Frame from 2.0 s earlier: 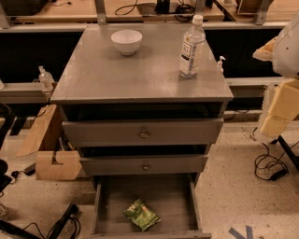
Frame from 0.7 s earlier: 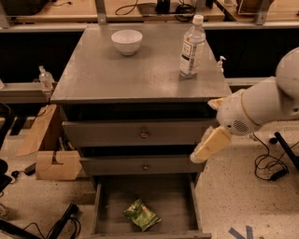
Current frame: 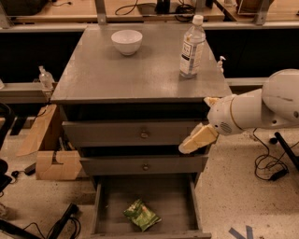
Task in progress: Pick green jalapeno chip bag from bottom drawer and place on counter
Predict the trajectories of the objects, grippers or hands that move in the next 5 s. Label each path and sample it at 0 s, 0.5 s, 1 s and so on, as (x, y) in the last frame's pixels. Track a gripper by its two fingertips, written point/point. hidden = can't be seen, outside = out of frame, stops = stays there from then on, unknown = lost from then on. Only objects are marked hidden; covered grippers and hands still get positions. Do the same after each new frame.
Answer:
robot gripper with tan fingers: (181, 149)/(205, 99) (176, 159)/(200, 110) (163, 188)/(189, 143) (156, 201)/(183, 157) (150, 210)/(177, 167) (147, 212)/(174, 169) (140, 219)/(166, 176) (137, 221)/(162, 182) (133, 224)/(158, 188) (130, 226)/(153, 192) (127, 228)/(147, 193)

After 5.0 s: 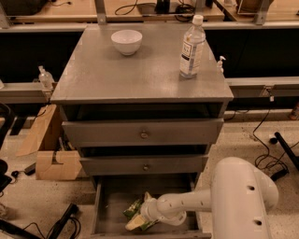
green jalapeno chip bag: (142, 215) (141, 216) (139, 218) (137, 219) (139, 220) (143, 220) (156, 210) (164, 199) (162, 188) (154, 164) (149, 128)
robot gripper with tan fingers: (127, 228)/(147, 193) (128, 221)/(139, 203) (131, 214)/(134, 208) (130, 215)/(133, 210) (133, 215)/(136, 210) (138, 215)/(141, 209) (151, 202)/(154, 196) (159, 189)/(162, 183) (157, 177)/(160, 171) (149, 151)/(152, 146) (143, 113)/(146, 108)

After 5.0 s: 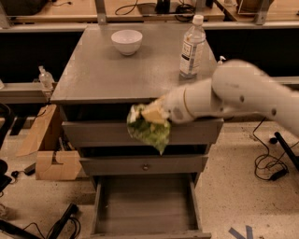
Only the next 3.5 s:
green jalapeno chip bag: (149, 128) (147, 108) (146, 89) (140, 70) (127, 54) (122, 52) (120, 51) (114, 71)
robot gripper with tan fingers: (143, 113)/(146, 108) (141, 93)/(144, 88) (139, 72)/(142, 67) (133, 54)/(136, 49) (120, 38)/(123, 34) (115, 37)/(118, 32) (113, 36)/(116, 31) (104, 44)/(120, 27)

